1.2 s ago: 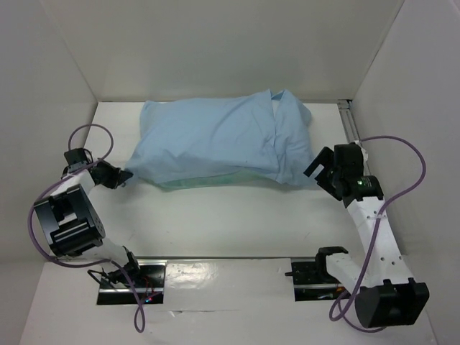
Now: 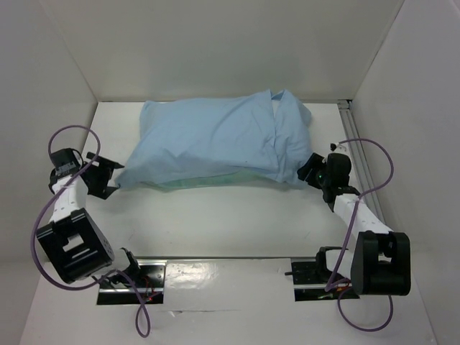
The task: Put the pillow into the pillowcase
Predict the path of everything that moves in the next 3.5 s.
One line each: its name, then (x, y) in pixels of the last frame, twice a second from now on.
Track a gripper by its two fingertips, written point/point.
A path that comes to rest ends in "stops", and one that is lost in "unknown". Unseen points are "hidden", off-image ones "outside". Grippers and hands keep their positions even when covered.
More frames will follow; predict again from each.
pillow in blue and green pillowcase: (224, 142) (224, 142) (225, 141) (225, 140) (225, 140) (221, 137) (220, 140) (225, 151)
robot's left gripper: (116, 187)/(122, 167) (117, 195)/(123, 174) (119, 190)/(123, 171) (126, 184)/(129, 167) (130, 171)/(130, 171) (104, 121)/(104, 121) (73, 92)/(73, 92) (111, 99)/(113, 88)
robot's right gripper: (299, 171)/(311, 176) (301, 169)/(301, 169) (301, 168)/(301, 168) (299, 167)/(299, 167) (298, 166)/(299, 167) (312, 135)/(313, 135) (353, 119)/(354, 119) (308, 124)/(329, 133)

